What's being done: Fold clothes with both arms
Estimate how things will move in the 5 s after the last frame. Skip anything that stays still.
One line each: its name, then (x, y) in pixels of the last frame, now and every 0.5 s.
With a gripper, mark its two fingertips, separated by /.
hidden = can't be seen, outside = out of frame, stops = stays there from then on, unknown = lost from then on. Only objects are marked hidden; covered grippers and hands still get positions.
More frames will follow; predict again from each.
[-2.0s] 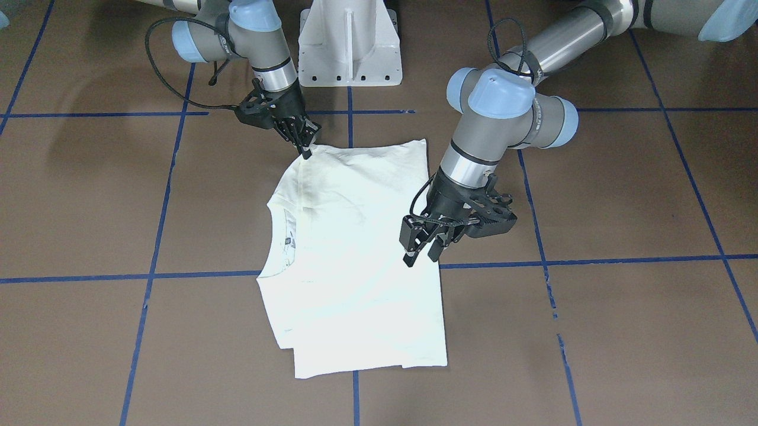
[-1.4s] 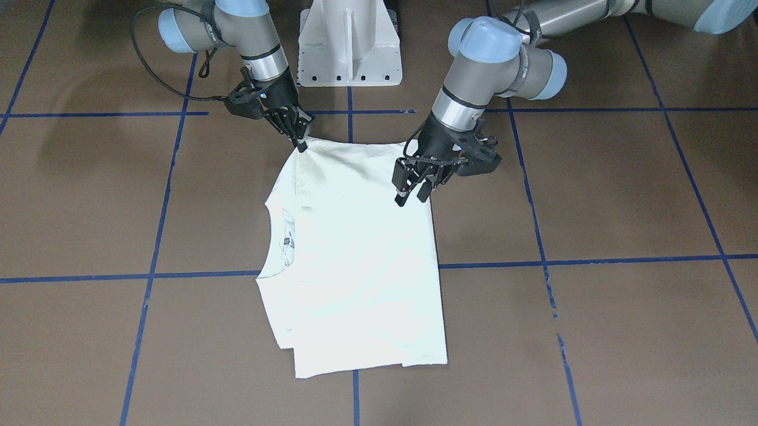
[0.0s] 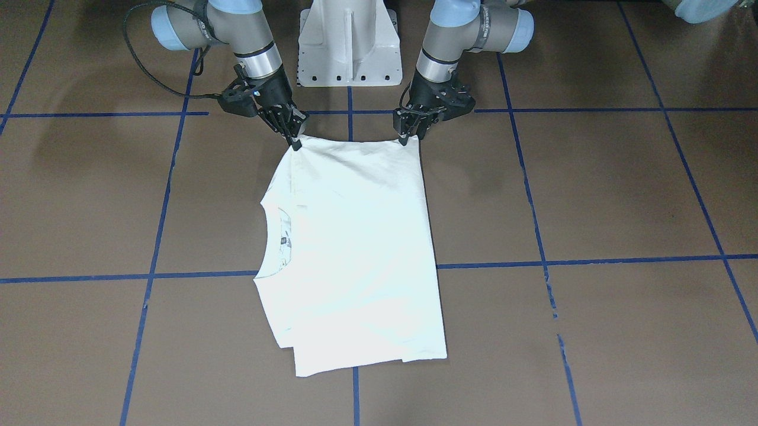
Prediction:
white T-shirt: (354, 257) (356, 245) (358, 233) (354, 213) (352, 203) (359, 224) (363, 239) (363, 244) (363, 248) stops
robot's left gripper: (418, 140)/(401, 145) (416, 141)/(405, 145) (412, 119)/(411, 119) (399, 80)/(399, 80) (410, 109)/(409, 109) (429, 171)/(429, 171) (431, 224)/(430, 225) (447, 257)/(443, 257) (451, 254)/(436, 256) (425, 237)/(424, 237) (404, 199)/(403, 199)
robot's right gripper: (297, 150)/(296, 150) (298, 150)/(297, 149) (298, 142)/(297, 142) (289, 104)/(288, 104) (287, 125)/(286, 125) (297, 196)/(296, 195) (305, 234)/(304, 233) (305, 261)/(304, 261) (305, 266)/(304, 265) (307, 285)/(288, 277) (309, 285)/(270, 268)

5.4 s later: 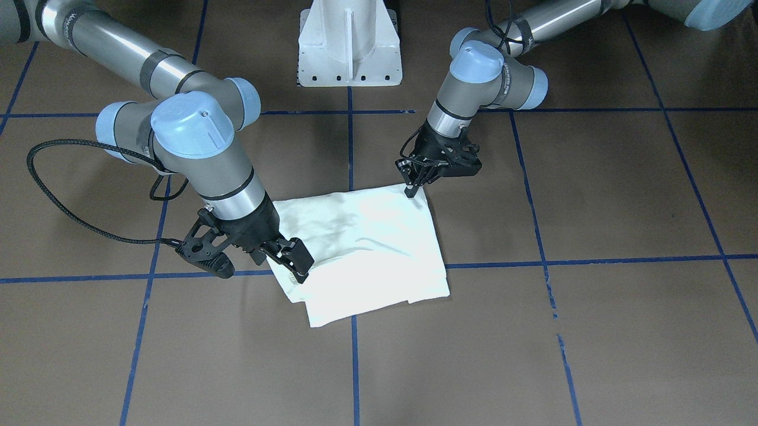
robot's left gripper: (408, 197)/(407, 197) (423, 211)/(423, 211) (436, 218)/(436, 218) (445, 214)/(445, 214) (499, 209)/(499, 209) (627, 214)/(627, 214) outside outside/(756, 143) outside/(755, 133) outside outside
robot's right gripper: (303, 280)/(264, 263) (300, 276)/(262, 260) (302, 273)/(264, 257) (302, 271)/(264, 255) (229, 257)/(191, 244) (80, 244)/(34, 237) outside outside outside stops

